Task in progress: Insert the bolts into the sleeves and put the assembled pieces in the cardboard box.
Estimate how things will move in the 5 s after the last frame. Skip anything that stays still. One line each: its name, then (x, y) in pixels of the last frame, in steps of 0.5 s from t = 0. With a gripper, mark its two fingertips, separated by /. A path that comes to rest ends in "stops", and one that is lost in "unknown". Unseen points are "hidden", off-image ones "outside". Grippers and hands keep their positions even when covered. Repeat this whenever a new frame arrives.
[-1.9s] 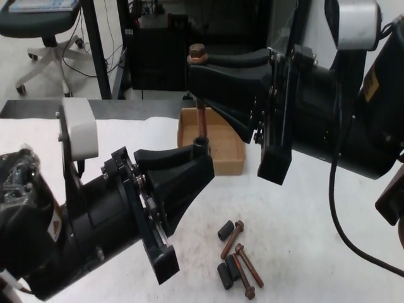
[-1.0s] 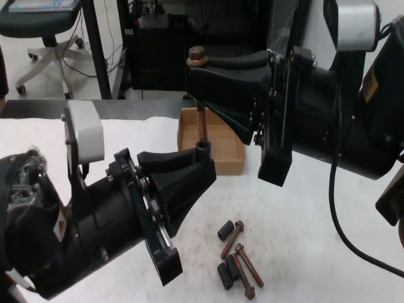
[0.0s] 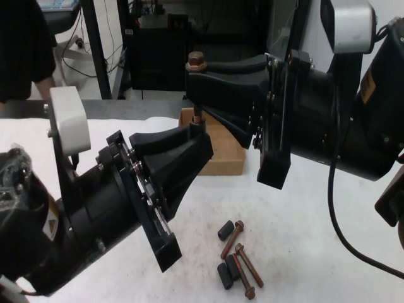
rusty flange bolt: (197, 100) (191, 107) (188, 123) (187, 146) (193, 151) (204, 144) (215, 137) (221, 143) (222, 148) stops
black cylindrical sleeve: (198, 131) (192, 120) (188, 124) (186, 137) (193, 140) (204, 135) (216, 130) (222, 138) (223, 145) stops
left gripper: (208, 144)/(194, 133) (204, 131)/(189, 120) (200, 133)/(185, 123) (197, 145)/(182, 136) (200, 146)/(188, 138) (209, 139)/(200, 132) (218, 133)/(212, 127) (223, 126)/(213, 120) (205, 92)/(193, 87) (168, 177)/(156, 166) (149, 251)/(142, 235)
right gripper: (189, 85)/(199, 71) (187, 92)/(197, 71) (188, 86)/(197, 62) (190, 71)/(199, 46) (212, 83)/(219, 61) (247, 111)/(252, 95) (282, 140)/(284, 129) (295, 152)/(296, 143) (293, 155)/(294, 145) (282, 210)/(279, 200) (265, 249)/(266, 239)

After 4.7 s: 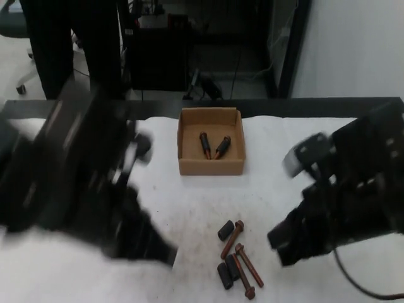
rusty flange bolt: (249, 265) (249, 265) (249, 265) (249, 265) (250, 265) (250, 264) (251, 264) (253, 238) (282, 179) (332, 143) (348, 150)
left gripper: (151, 247)/(140, 231) (147, 254)/(143, 237) (143, 261)/(145, 243) (144, 258)/(147, 240) (145, 254)/(148, 236) (144, 252)/(148, 234) (143, 250)/(147, 232) (151, 257)/(155, 239) (180, 248)/(179, 234) (216, 217)/(203, 208) (236, 218)/(223, 209)
right gripper: (275, 246)/(270, 236) (258, 251)/(263, 241) (241, 257)/(256, 246) (239, 260)/(255, 249) (241, 262)/(256, 251) (241, 263)/(255, 253) (241, 263)/(255, 254) (246, 235)/(255, 229) (273, 171)/(282, 163) (323, 134)/(330, 125) (338, 140)/(345, 130)

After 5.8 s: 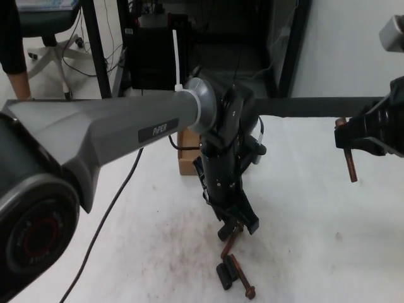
rusty flange bolt: (347, 150) (346, 150) (346, 150) (346, 150) (346, 150) (346, 149) (346, 149) (346, 149) (346, 147) (330, 61) (278, 18)
black cylindrical sleeve: (226, 230) (226, 230) (226, 230) (226, 230) (226, 230) (226, 230) (226, 230) (226, 230) (223, 179) (214, 120) (203, 109)
left gripper: (237, 231)/(222, 220) (232, 235)/(218, 224) (232, 237)/(219, 228) (232, 238)/(219, 228) (232, 238)/(219, 228) (231, 238)/(219, 229) (231, 239)/(219, 229) (229, 240)/(219, 230) (226, 186)/(217, 178) (221, 130)/(211, 119) (212, 122)/(201, 109)

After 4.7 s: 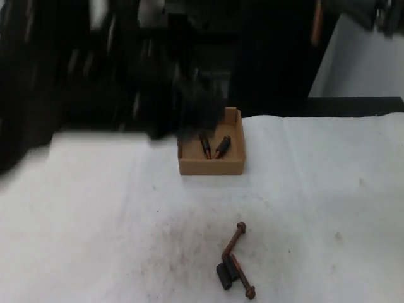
rusty flange bolt: (319, 5) (250, 26) (182, 47) (178, 54) (175, 58) (182, 51) (191, 44) (188, 56) (184, 73) stops
black cylindrical sleeve: (210, 104) (199, 113) (187, 122) (190, 124) (189, 123) (187, 119) (188, 121) (192, 135) (191, 134) (191, 127) (189, 113)
left gripper: (218, 117)/(208, 103) (208, 126)/(196, 113) (199, 134)/(183, 124) (201, 140)/(186, 128) (200, 137)/(184, 125) (199, 134)/(183, 121) (199, 136)/(183, 123) (202, 150)/(187, 138) (202, 148)/(186, 136) (202, 141)/(186, 128) (201, 126)/(184, 114)
right gripper: outside outside (170, 27)/(181, 12) (166, 37)/(177, 21) (163, 44)/(175, 26) (171, 39)/(182, 21) (181, 32)/(192, 15) (178, 44)/(189, 26) (172, 60)/(183, 42) stops

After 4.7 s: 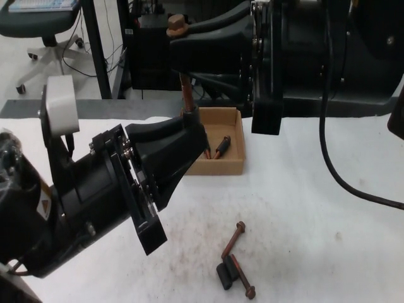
rusty flange bolt: (184, 68) (182, 73) (187, 88) (189, 98) (188, 118) (191, 135) (200, 113) (202, 114) (194, 138) (189, 144) (186, 146)
black cylindrical sleeve: (192, 121) (187, 107) (187, 93) (186, 86) (187, 105) (190, 123) (200, 105) (203, 107) (195, 132) (189, 142) (186, 146)
rusty bolt with black sleeve: (205, 146) (205, 146) (205, 146) (205, 146) (205, 146) (205, 146) (205, 146) (205, 146) (207, 146) (213, 147) (214, 147)
left gripper: (203, 135)/(187, 123) (200, 120)/(182, 109) (201, 106)/(180, 94) (200, 100)/(179, 87) (199, 121)/(182, 108) (198, 134)/(186, 123) (206, 109)/(197, 101) (207, 109)/(199, 103) (200, 132)/(191, 127) (201, 131)/(186, 129) (186, 116)/(169, 113)
right gripper: (172, 54)/(184, 35) (170, 60)/(182, 41) (171, 65)/(179, 41) (171, 71)/(179, 44) (176, 79)/(184, 54) (192, 61)/(200, 39) (247, 84)/(251, 68) (282, 99)/(283, 87) (285, 103)/(286, 91) (285, 107)/(286, 95) (288, 130)/(288, 120)

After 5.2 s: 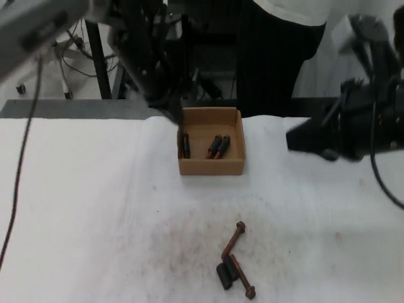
rusty flange bolt: (234, 240) (234, 240) (234, 240) (234, 240) (234, 240) (234, 240) (234, 240) (218, 186) (165, 188) (130, 223) (121, 225)
left gripper: (177, 106)/(159, 102) (168, 210)/(151, 206) (229, 236)/(213, 226) (246, 243)/(232, 234) (243, 239)/(229, 230) (242, 242)/(229, 233) (241, 244)/(230, 236) (223, 187)/(216, 181) (170, 186)/(165, 176) (135, 218)/(131, 205) (128, 219)/(121, 206)
right gripper: (289, 145)/(288, 135) (279, 199)/(277, 189) (319, 179)/(318, 168) (328, 171)/(327, 160) (330, 179)/(328, 167) (330, 179)/(328, 167) (330, 179)/(328, 167) (330, 179)/(328, 167) (297, 219)/(291, 207) (259, 250)/(257, 240) (237, 252)/(247, 245)

